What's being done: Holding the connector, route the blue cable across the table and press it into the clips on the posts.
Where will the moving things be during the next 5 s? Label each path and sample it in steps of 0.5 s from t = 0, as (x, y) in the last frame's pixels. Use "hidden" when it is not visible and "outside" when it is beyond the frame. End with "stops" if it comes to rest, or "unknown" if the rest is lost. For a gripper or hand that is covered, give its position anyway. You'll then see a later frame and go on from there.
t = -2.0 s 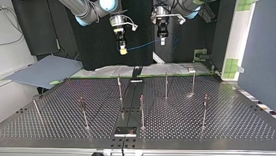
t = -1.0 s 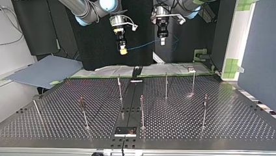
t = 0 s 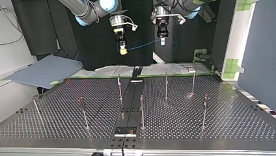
blue cable with connector: (154, 41) (154, 41) (154, 41) (154, 41) (154, 41) (156, 40) (157, 38) (159, 39) (164, 45) (168, 54) (178, 63)
robot's left gripper: (163, 44) (163, 44) (163, 44) (162, 44) (162, 44) (163, 42) (163, 41) (164, 45) (172, 49) (179, 57) (192, 68)
robot's right gripper: (124, 51) (124, 51) (124, 51) (124, 51) (124, 51) (126, 51) (127, 45) (130, 48) (136, 57) (142, 66) (145, 73)

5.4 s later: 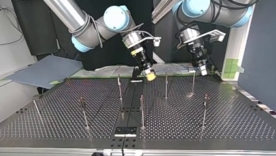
blue cable with connector: (186, 70) (190, 77) (194, 83) (197, 89) (200, 91) (202, 94) (203, 100) (203, 102) (202, 100) (200, 98) (199, 97)
robot's left gripper: (205, 74) (210, 82) (212, 88) (215, 93) (217, 96) (221, 102) (221, 108) (223, 110) (222, 104) (212, 96) (210, 88)
robot's right gripper: (152, 76) (158, 82) (161, 90) (163, 95) (165, 95) (167, 96) (166, 99) (166, 99) (164, 99) (161, 99) (161, 98)

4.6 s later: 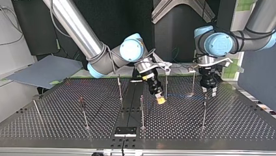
blue cable with connector: (200, 97) (199, 97) (199, 97) (198, 97) (197, 97) (196, 97) (196, 97) (195, 97) (194, 92) (193, 82) (193, 77)
robot's left gripper: (210, 94) (210, 88) (207, 83) (195, 83) (195, 91) (193, 100) (190, 102) (190, 102) (190, 96) (187, 85) (182, 78)
robot's right gripper: (162, 98) (161, 98) (160, 98) (158, 98) (157, 98) (155, 99) (154, 100) (153, 100) (151, 95) (147, 85) (145, 75)

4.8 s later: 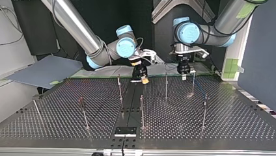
blue cable with connector: (193, 78) (192, 77) (192, 77) (191, 78) (190, 83) (188, 88) (187, 91) (188, 89) (187, 86) (187, 83) (186, 80)
robot's left gripper: (184, 79) (179, 75) (178, 75) (178, 78) (179, 84) (179, 89) (181, 94) (181, 89) (180, 83) (174, 76) (172, 70)
robot's right gripper: (145, 79) (145, 74) (144, 76) (142, 77) (139, 80) (135, 83) (132, 85) (133, 84) (133, 83) stops

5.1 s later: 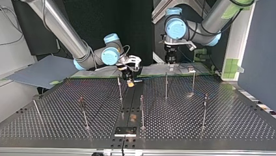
blue cable with connector: (185, 80) (185, 79) (185, 79) (185, 79) (184, 79) (184, 79) (184, 79) (182, 78) (180, 76) (176, 75) (172, 75)
robot's left gripper: (170, 68) (161, 67) (156, 72) (155, 77) (156, 85) (155, 82) (154, 82) (155, 85) (156, 87) (157, 88) (158, 91)
robot's right gripper: (132, 82) (130, 83) (130, 83) (130, 83) (130, 83) (130, 83) (130, 83) (129, 85) (126, 86) (119, 89) (117, 92)

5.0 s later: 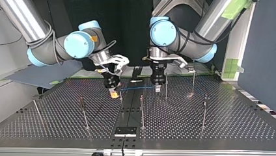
blue cable with connector: (172, 75) (171, 76) (168, 78) (167, 78) (164, 84) (162, 86) (162, 85) (162, 81) (162, 79) stops
robot's left gripper: (158, 91) (160, 94) (160, 100) (159, 104) (157, 111) (159, 113) (157, 108) (156, 98) (153, 90) (138, 87) (125, 86)
robot's right gripper: (117, 92) (116, 94) (114, 97) (114, 99) (108, 102) (102, 105) (101, 105) (100, 105) (94, 104) (92, 102) (92, 102)

